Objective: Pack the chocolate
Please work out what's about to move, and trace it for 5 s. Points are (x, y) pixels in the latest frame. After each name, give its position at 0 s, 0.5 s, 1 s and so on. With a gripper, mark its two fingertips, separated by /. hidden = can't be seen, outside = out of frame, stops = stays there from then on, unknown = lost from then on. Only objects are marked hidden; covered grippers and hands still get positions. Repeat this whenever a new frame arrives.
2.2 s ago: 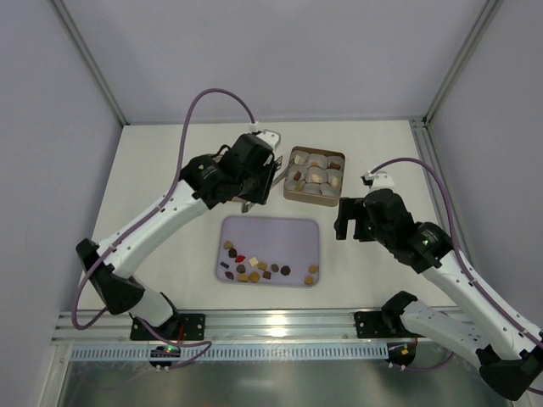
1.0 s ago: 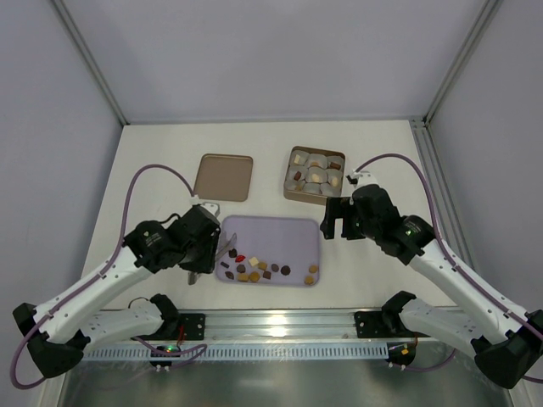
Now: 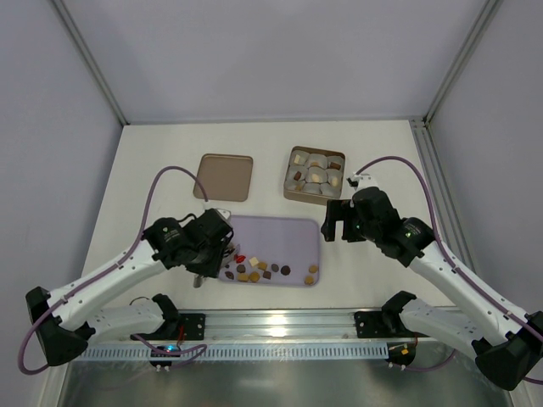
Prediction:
metal tongs: (217, 263) (223, 262) (230, 254) (234, 250) (236, 248) (236, 248) (235, 247) (232, 248) (227, 255) (226, 258) (239, 239)
dark round chocolate: (233, 254) hidden hidden hidden hidden hidden (246, 251) (244, 252) (241, 250) (240, 249) hidden
robot's left gripper: (208, 271)/(217, 273) (214, 271)/(222, 273) (226, 259)/(233, 261) (228, 254)/(235, 257) (229, 253)/(236, 255) (229, 253)/(236, 255) (229, 253)/(236, 255) (225, 254)/(234, 257) (218, 263)/(227, 267) (220, 266)/(225, 268) (233, 243)/(238, 245)

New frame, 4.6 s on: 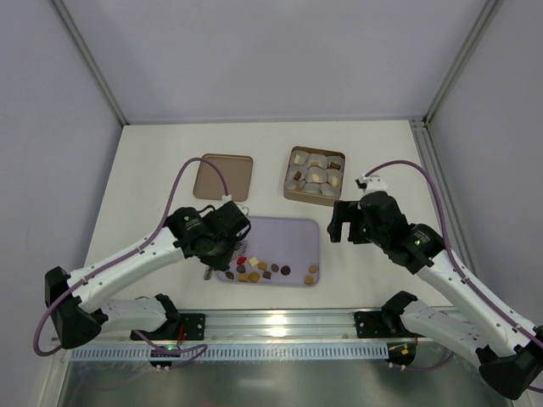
metal tongs: (226, 259) (253, 222) (290, 185) (302, 185) (303, 187) (302, 190) (301, 192) (301, 192) (300, 190) (294, 185) (275, 202)
dark round chocolate: (240, 248) hidden hidden hidden hidden hidden hidden (316, 191) stops
robot's left gripper: (220, 265)/(225, 267) (245, 229)/(250, 231) (287, 190)/(292, 192) (296, 194)/(301, 196) (297, 196)/(302, 198) (296, 198)/(301, 200) (294, 200)/(299, 202) (293, 200)/(300, 203) (291, 199)/(299, 203) (287, 191)/(295, 195) (264, 208)/(272, 212)
robot's right gripper: (329, 228)/(359, 226) (332, 228)/(362, 226) (338, 228)/(369, 226) (342, 229)/(374, 227) (343, 229)/(375, 228) (343, 229)/(375, 228) (344, 229)/(375, 228) (344, 229)/(375, 228) (344, 229)/(375, 228) (344, 229)/(375, 228) (337, 235)/(367, 232)

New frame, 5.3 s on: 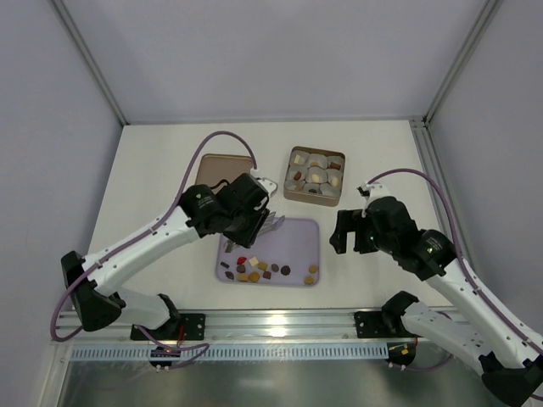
metal tongs: (255, 231) (253, 255) (252, 266) (253, 271) (253, 272) (252, 267) (261, 251) (277, 222) (299, 191) (310, 187) (314, 191)
brown oval chocolate: (275, 268) (275, 268) (275, 268) (275, 268) (275, 266) (274, 259) hidden hidden (322, 176) (328, 181) (334, 191)
robot's left gripper: (245, 237)/(253, 242) (240, 264)/(248, 270) (242, 270)/(250, 277) (242, 273)/(250, 280) (242, 275)/(249, 282) (243, 271)/(248, 276) (248, 261)/(254, 266) (266, 232)/(272, 236) (288, 198)/(294, 202) (303, 192)/(309, 195) (307, 198)/(313, 201)
robot's right gripper: (331, 239)/(361, 236) (329, 244)/(358, 240) (329, 244)/(358, 241) (329, 245)/(358, 241) (329, 245)/(358, 241) (330, 245)/(358, 241) (331, 244)/(359, 240) (334, 242)/(362, 240) (339, 240)/(368, 239) stops

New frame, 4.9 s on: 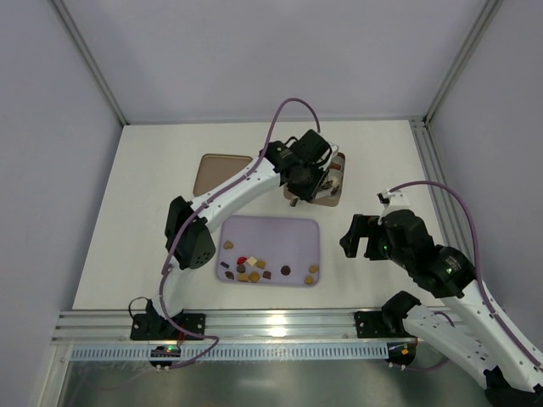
metal tongs: (314, 191) (315, 191) (315, 191) (316, 192) (314, 187) (299, 176) (230, 171) (152, 174) (149, 192) (152, 203) (153, 203)
robot's left gripper: (307, 198)/(312, 201) (307, 198)/(313, 201) (307, 198)/(314, 202) (306, 198)/(314, 202) (304, 196)/(312, 200) (298, 186)/(306, 190) (223, 179)/(234, 180) (161, 199)/(171, 194) (152, 209)/(162, 203) (153, 219)/(168, 211) (152, 225)/(171, 213)
robot's right gripper: (341, 240)/(371, 240) (341, 240)/(371, 240) (341, 240)/(371, 240) (341, 240)/(371, 240) (342, 240)/(371, 240) (342, 240)/(371, 240) (333, 231)/(363, 230) (325, 224)/(354, 221) (322, 222)/(351, 219) (321, 223)/(350, 220) (320, 225)/(348, 222)

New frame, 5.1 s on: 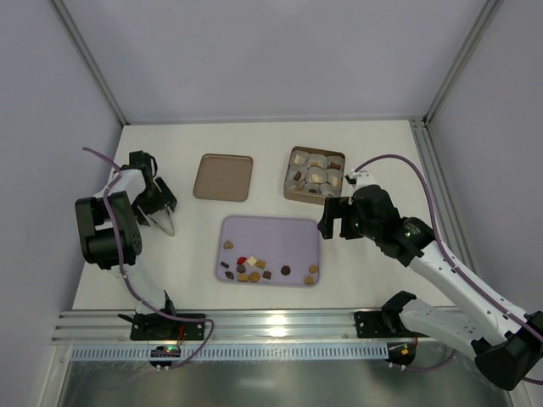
tan square box lid: (223, 177) (223, 177) (223, 177) (223, 177) (223, 177) (226, 172) (229, 176) (230, 177) (232, 176) (232, 174) (231, 164)
robot's left gripper: (151, 225)/(172, 212) (141, 215)/(163, 201) (169, 167)/(187, 160) (189, 173)/(203, 168) (196, 176)/(203, 174) (201, 176)/(201, 176) (204, 182)/(204, 182) (202, 178)/(202, 178) (204, 181)/(204, 181) (204, 178)/(204, 178) (204, 174)/(204, 174)
robot's right gripper: (320, 225)/(348, 222) (319, 225)/(348, 222) (306, 209)/(334, 207) (277, 193)/(303, 191) (254, 184)/(279, 183) (245, 182)/(268, 181) (242, 173)/(265, 171) (243, 176)/(266, 175) (241, 171)/(263, 173) (239, 165)/(255, 171) (243, 159)/(244, 159)

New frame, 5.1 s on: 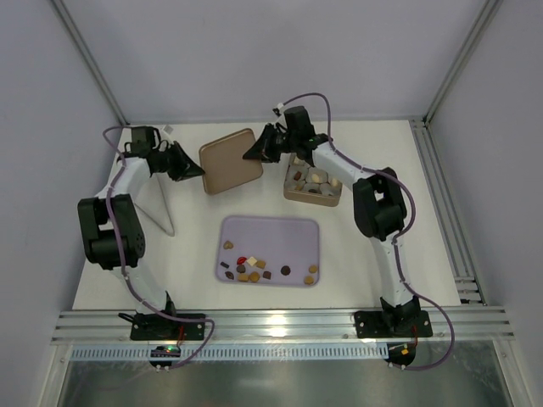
tan square box lid: (231, 161) (235, 160) (250, 164) (252, 168) (252, 159) (270, 146) (286, 129) (321, 133) (323, 143) (322, 159) (322, 163)
robot's left gripper: (203, 173)/(204, 173) (194, 165)/(214, 161) (239, 183)/(261, 199) (244, 181)/(258, 198) (253, 183)/(253, 183) (271, 171)/(271, 171) (286, 143)/(286, 143) (305, 130)/(305, 130) (306, 139)/(305, 139) (307, 153)/(307, 153) (307, 157)/(307, 157)
robot's right gripper: (243, 158)/(245, 158) (250, 157)/(251, 158) (264, 163)/(265, 164) (267, 165)/(268, 166) (266, 156)/(273, 163) (300, 130)/(316, 148) (354, 132)/(375, 148) (353, 143)/(374, 156) (343, 146)/(361, 159) (338, 147)/(354, 160) (335, 151)/(350, 164)

